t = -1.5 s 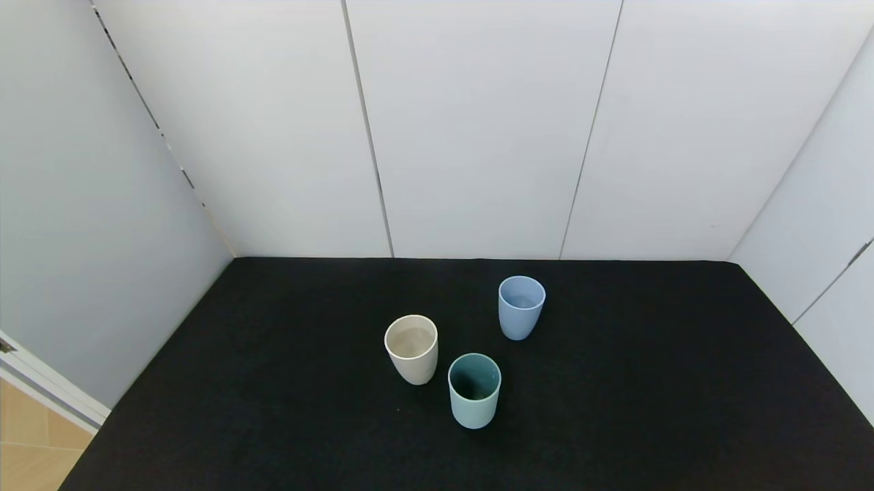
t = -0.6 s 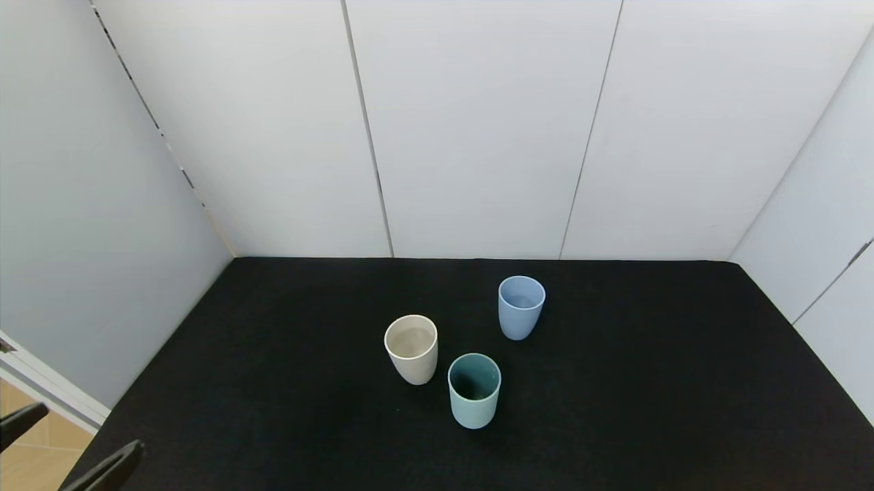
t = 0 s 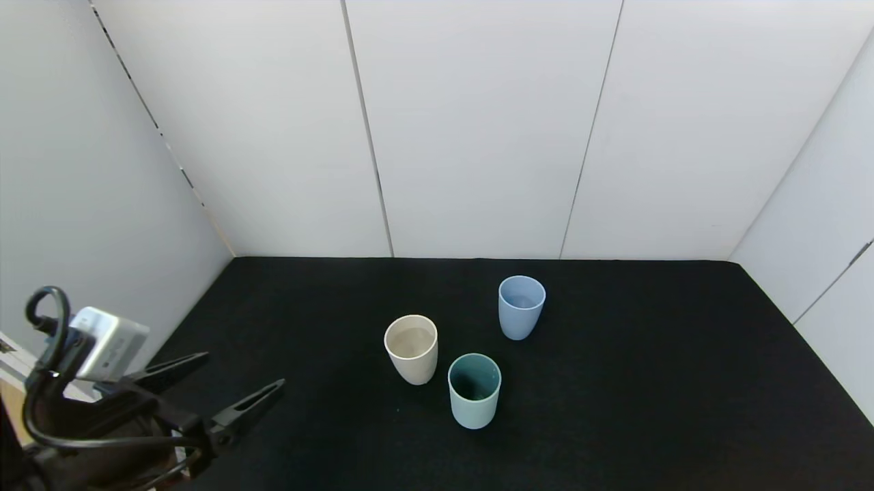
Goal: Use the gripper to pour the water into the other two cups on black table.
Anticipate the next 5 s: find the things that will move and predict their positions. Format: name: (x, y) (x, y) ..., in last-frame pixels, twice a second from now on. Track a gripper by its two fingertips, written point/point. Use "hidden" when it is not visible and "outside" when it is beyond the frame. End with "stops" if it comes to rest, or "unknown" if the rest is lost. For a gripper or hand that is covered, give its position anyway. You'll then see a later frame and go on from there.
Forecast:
cream cup: (411, 349) (411, 349) (411, 349) (411, 349) (411, 349) (411, 349) (411, 347) (411, 349) (411, 349) (409, 338) (408, 328)
robot's left gripper: (204, 360)/(275, 384) (274, 370)/(333, 398) (314, 378)/(368, 408) (344, 388)/(393, 421) (365, 358)/(414, 387) (378, 340)/(426, 364) (385, 335)/(432, 357) (393, 335)/(440, 358) (394, 335)/(440, 357) (400, 337)/(434, 354) (396, 322)/(431, 338)

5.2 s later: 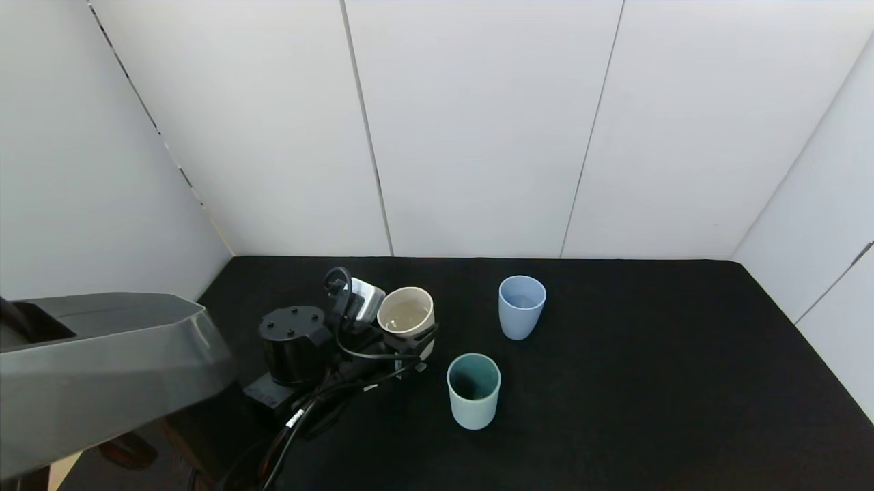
cream cup: (407, 323) (412, 296) (421, 271) (440, 252) (459, 251) (471, 260) (480, 267) (482, 270) (482, 269) (482, 265) (483, 262)
robot's left gripper: (395, 311)/(430, 327) (396, 289)/(432, 305) (407, 255)/(443, 272) (424, 236)/(460, 256) (442, 232)/(474, 254) (456, 241)/(485, 266) (468, 248)/(495, 275) (471, 248)/(496, 277) (467, 244)/(491, 275) (466, 239)/(488, 271) (463, 234)/(484, 267)

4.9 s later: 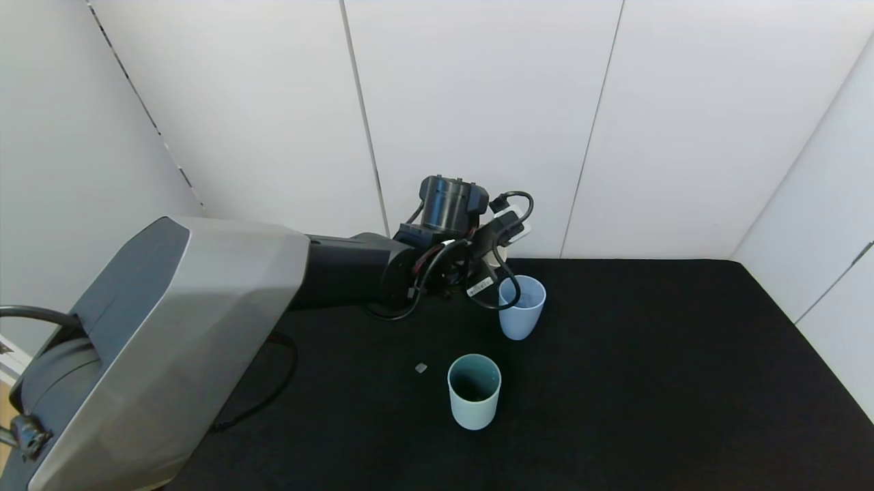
cream cup: (482, 262) (486, 261) (490, 261) (494, 261) (496, 261) (493, 264) (491, 267) (480, 271) (462, 283) (432, 310) (415, 328)
robot's left gripper: (464, 234)/(485, 268) (468, 234)/(489, 269) (473, 235)/(492, 270) (474, 235)/(492, 271) (473, 233)/(490, 270) (474, 233)/(492, 270) (472, 240)/(495, 275) (460, 246)/(490, 279) (437, 257)/(472, 286) (414, 289)/(449, 319) (396, 310)/(429, 344)

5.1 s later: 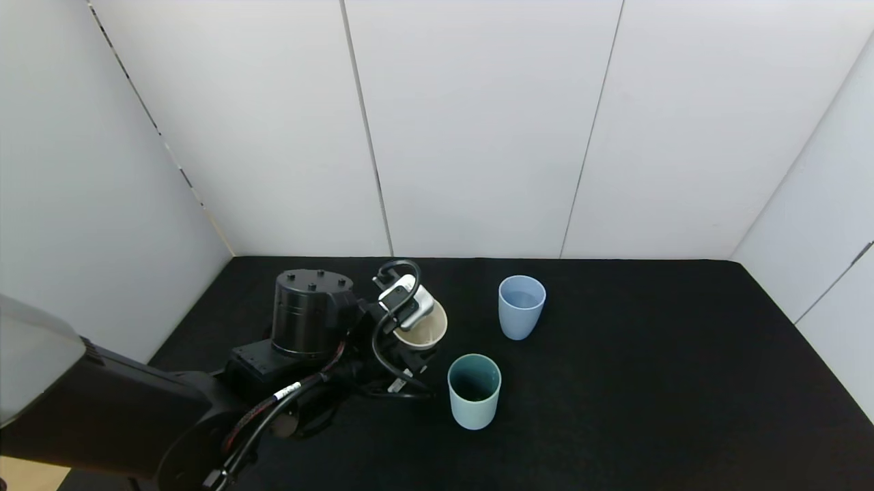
cream cup: (414, 330) (418, 335) (422, 338) (425, 337) (427, 335) (428, 333) (428, 329) (427, 326) (427, 321) stops
robot's left gripper: (396, 310)/(428, 345) (398, 309)/(424, 349) (407, 312)/(431, 355) (410, 311)/(431, 356) (415, 307)/(433, 353) (416, 304)/(432, 350) (418, 301)/(431, 348) (416, 297)/(427, 344) (419, 291)/(428, 338) stops

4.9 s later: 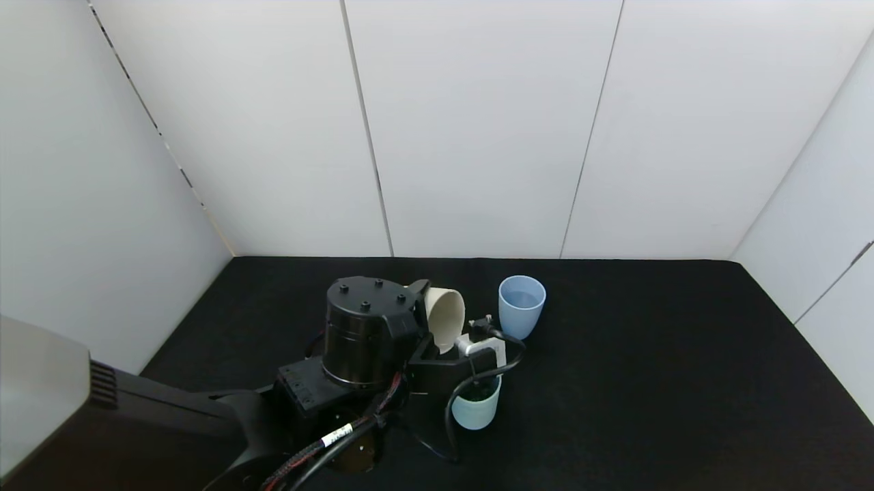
cream cup: (427, 315) (430, 315) (434, 315) (438, 315) (440, 317) (438, 314) (428, 302) (418, 289) (401, 288) (401, 301) (410, 317)
robot's left gripper: (422, 289)/(428, 336) (426, 289)/(431, 337) (428, 286)/(434, 334) (430, 288)/(438, 335) (426, 288)/(442, 336) (421, 291)/(447, 335) (428, 286)/(466, 325) (391, 274)/(439, 294) (373, 278)/(423, 283) (374, 299)/(420, 301) (387, 310)/(431, 313)

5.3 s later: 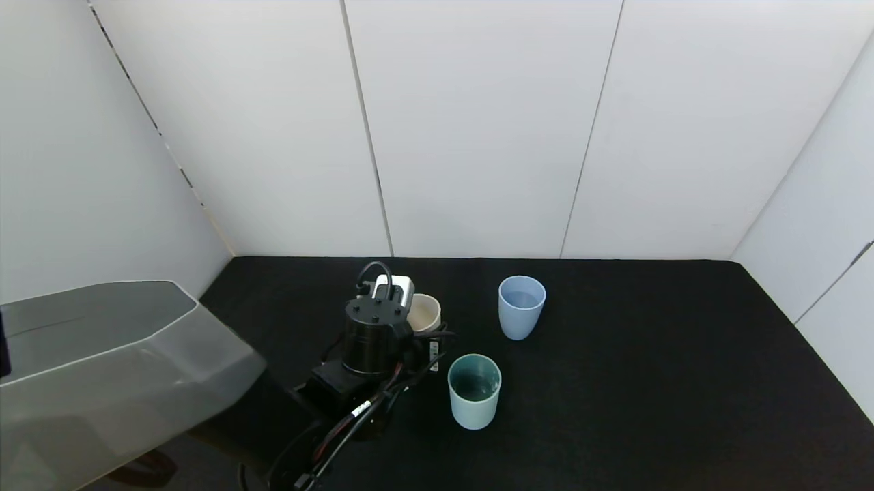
cream cup: (417, 329) (418, 334) (418, 338) (418, 341) stops
robot's left gripper: (394, 321)/(436, 325) (397, 326)/(437, 331) (399, 330)/(438, 334) (399, 332)/(438, 337) (396, 332)/(442, 338) (392, 327)/(445, 334) (384, 314)/(441, 321) (363, 303)/(428, 311) (301, 320)/(376, 333) (202, 352)/(290, 370) (94, 386)/(186, 399)

